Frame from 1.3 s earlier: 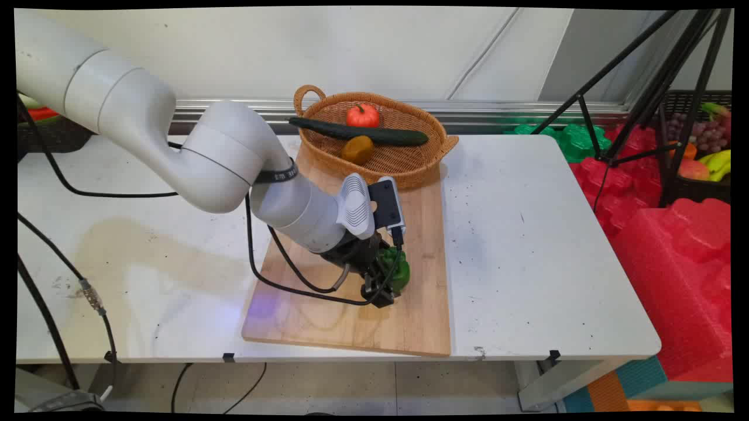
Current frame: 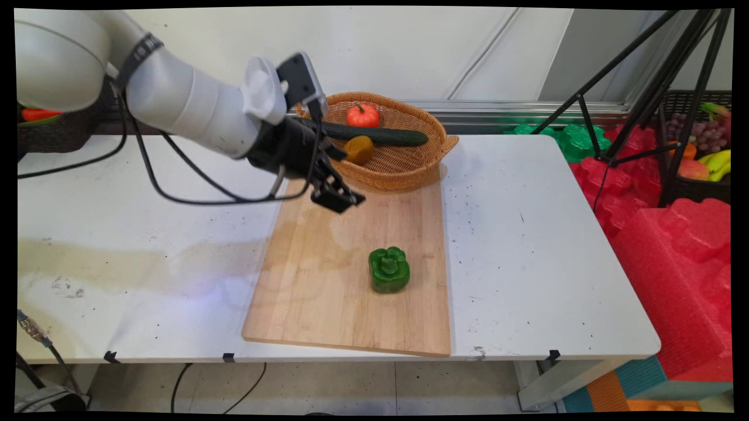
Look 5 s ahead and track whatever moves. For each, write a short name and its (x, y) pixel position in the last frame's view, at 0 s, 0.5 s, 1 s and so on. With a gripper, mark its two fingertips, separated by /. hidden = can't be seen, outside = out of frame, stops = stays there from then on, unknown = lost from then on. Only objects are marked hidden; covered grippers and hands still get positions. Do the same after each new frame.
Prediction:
brown kiwi: (358, 150) (358, 150) (358, 150) (358, 150) (358, 150) (357, 150) (357, 144) (358, 137) (355, 134) (335, 162) (325, 187)
robot gripper: (359, 201)/(343, 154) (354, 159)/(338, 121) (365, 145)/(345, 117) (370, 149)/(348, 126) (373, 155)/(350, 135) (372, 161)/(350, 140) (371, 151)/(351, 135) (370, 140)/(353, 128) (362, 145)/(352, 123) (338, 176)/(333, 149) (326, 200)/(324, 173)

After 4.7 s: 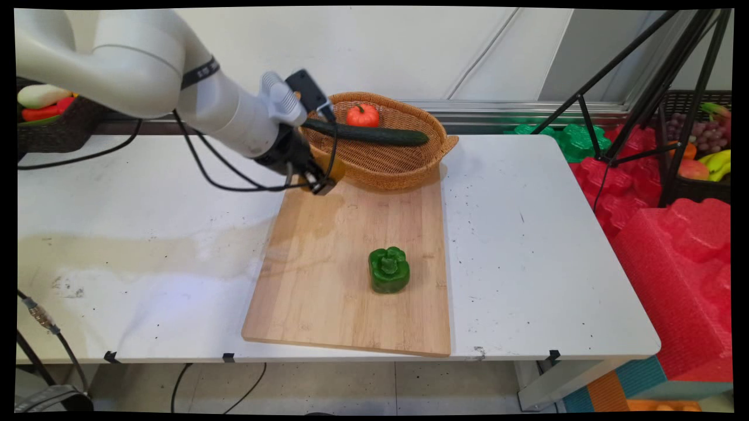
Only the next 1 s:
brown kiwi: (326, 174) (324, 193) (322, 212)
robot gripper: (329, 188)/(325, 160) (325, 206)/(324, 180) (321, 225)/(322, 199)

